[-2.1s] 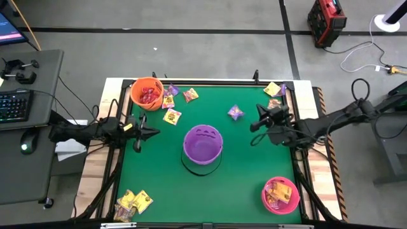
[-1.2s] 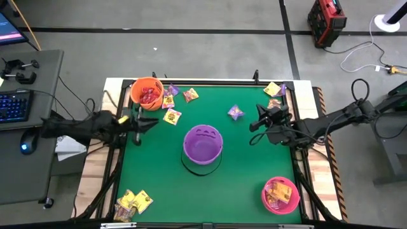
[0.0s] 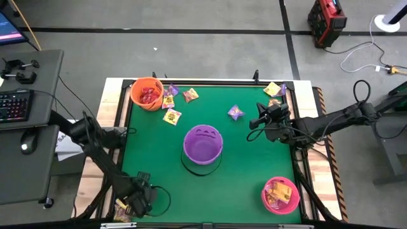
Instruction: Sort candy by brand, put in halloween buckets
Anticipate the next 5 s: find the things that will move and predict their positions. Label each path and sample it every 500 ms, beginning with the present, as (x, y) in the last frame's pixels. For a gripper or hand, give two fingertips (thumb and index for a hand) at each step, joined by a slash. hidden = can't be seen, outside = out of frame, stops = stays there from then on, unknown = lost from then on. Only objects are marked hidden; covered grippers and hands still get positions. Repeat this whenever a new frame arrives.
yellow candy packet: hidden (163, 189) (211, 176) (230, 171) (237, 171) (236, 177) (234, 183) (235, 179) (242, 176) (255, 177) (263, 184)
robot's left gripper: (143, 191)/(141, 200) (165, 180)/(164, 181) (210, 169)/(210, 169) (231, 165)/(231, 165) (237, 163)/(237, 163) (234, 178)/(234, 178) (233, 176)/(233, 176) (234, 172)/(234, 172) (241, 168)/(241, 168) (257, 169)/(257, 169) (260, 181)/(260, 181)
robot's right gripper: (257, 103)/(257, 103) (255, 102)/(255, 102) (253, 105)/(253, 105) (254, 106)/(254, 106) (253, 107)/(253, 107) (252, 111)/(252, 111) (250, 114)/(250, 114) (245, 125)/(245, 125) (244, 128)/(244, 128) (253, 116)/(253, 116) (257, 144)/(257, 144)

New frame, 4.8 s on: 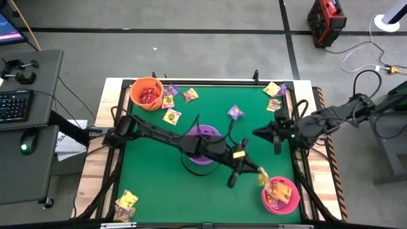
pink bucket: (280, 195) (280, 195) (280, 195) (279, 196) (276, 196) (265, 197) stops
yellow candy packet: (263, 178) (261, 193) (262, 188) (258, 195) (255, 201) (255, 199) (257, 196) (256, 193) hidden hidden hidden
robot's left gripper: (261, 173)/(261, 173) (260, 187)/(260, 187) (261, 182)/(261, 182) (257, 186)/(257, 186) (254, 195)/(254, 195) (255, 192)/(255, 192) (258, 188)/(258, 189) (260, 177)/(258, 187) (209, 155)/(206, 166) (163, 158)/(165, 167) (162, 144)/(163, 154)
robot's right gripper: (253, 133)/(253, 133) (271, 159)/(271, 159) (297, 182)/(297, 182) (305, 190)/(305, 190) (299, 196)/(299, 196) (285, 196)/(285, 196) (285, 174)/(285, 174) (280, 171)/(280, 171) (267, 157)/(267, 157) (256, 129)/(257, 129) (261, 84)/(271, 85)

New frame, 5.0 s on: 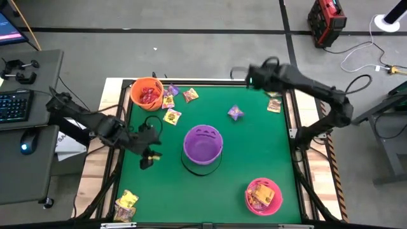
pink bucket: (263, 197) (263, 197) (263, 197) (263, 197) (265, 200) (265, 200) (265, 200) (261, 191) (259, 188) stops
human hand: outside (273, 218)/(284, 212) (275, 206)/(287, 205) (275, 206)/(287, 203) (275, 209)/(288, 205) outside outside (268, 214)/(280, 212) outside outside outside
robot's left gripper: (162, 144)/(163, 154) (163, 121)/(167, 130) (151, 123)/(154, 132) stops
robot's right gripper: (261, 84)/(271, 85) (266, 75)/(276, 76) (268, 77)/(277, 80) (266, 79)/(275, 83) (264, 77)/(274, 79) (267, 78)/(278, 78) (265, 89)/(273, 95) (267, 85)/(274, 92) (263, 79)/(272, 83) (263, 98)/(269, 106) (269, 90)/(273, 98)

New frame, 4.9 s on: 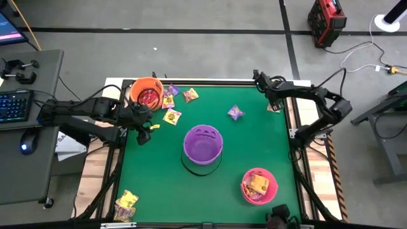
yellow candy packet: hidden hidden hidden hidden hidden hidden hidden hidden hidden (258, 78) (246, 92)
robot's right gripper: (269, 89)/(273, 98) (269, 92)/(271, 100) (267, 97)/(268, 97) (267, 95)/(267, 95) (259, 91)/(262, 95) (259, 89)/(263, 97) (259, 92)/(261, 100) (261, 95)/(262, 98) (261, 92)/(261, 92) (261, 85)/(261, 85) (247, 98)/(247, 98)

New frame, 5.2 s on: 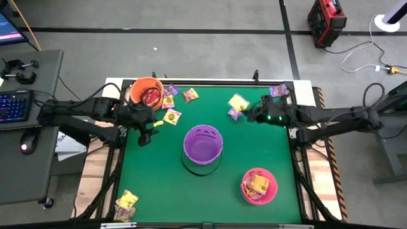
yellow candy packet: (238, 102) (237, 140) (249, 181) (255, 191) (258, 183) (259, 192) stops
robot's left gripper: (158, 121)/(159, 131) (166, 125)/(169, 132) (185, 132)/(185, 138) (184, 143)/(183, 150) (173, 145)/(170, 153) (164, 138)/(161, 146) (165, 140)/(162, 148) (135, 186)/(136, 196) (127, 190)/(127, 201) (129, 193)/(129, 200) (142, 175)/(142, 176)
robot's right gripper: (241, 111)/(241, 111) (243, 148)/(243, 148) (259, 187)/(259, 187) (266, 196)/(266, 196) (268, 188)/(268, 188) (267, 193)/(268, 192) (254, 189)/(259, 183) (230, 167)/(233, 161) (227, 159)/(231, 153) (226, 160)/(230, 154) (230, 149)/(232, 144)

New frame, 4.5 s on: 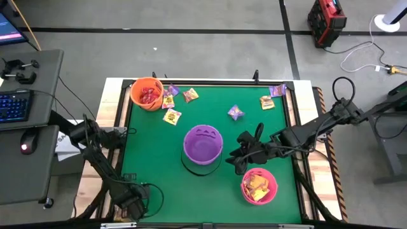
yellow candy packet: hidden hidden (225, 165) (238, 173) (256, 181) stops
yellow and pink candy packet: (172, 116) (172, 116) (172, 116) (172, 116) (172, 116) (172, 116) hidden (172, 116) (172, 116) (172, 116) (184, 113)
robot's left gripper: (129, 193)/(129, 200) (142, 175)/(142, 176) (207, 155)/(207, 155) (238, 172)/(238, 172) (255, 180)/(255, 180) (257, 173)/(256, 181) (209, 125)/(209, 133) (177, 113)/(179, 119) (174, 110)/(175, 117) (174, 113)/(175, 120) (177, 106)/(177, 106)
robot's right gripper: (226, 160)/(230, 154) (230, 149)/(232, 144) (232, 129)/(234, 124) (234, 117)/(238, 112) (236, 114)/(240, 109) (236, 113)/(240, 108) (240, 110)/(243, 104) (239, 110)/(243, 104) (238, 107)/(242, 102) (233, 114)/(236, 109) (235, 120)/(238, 114)

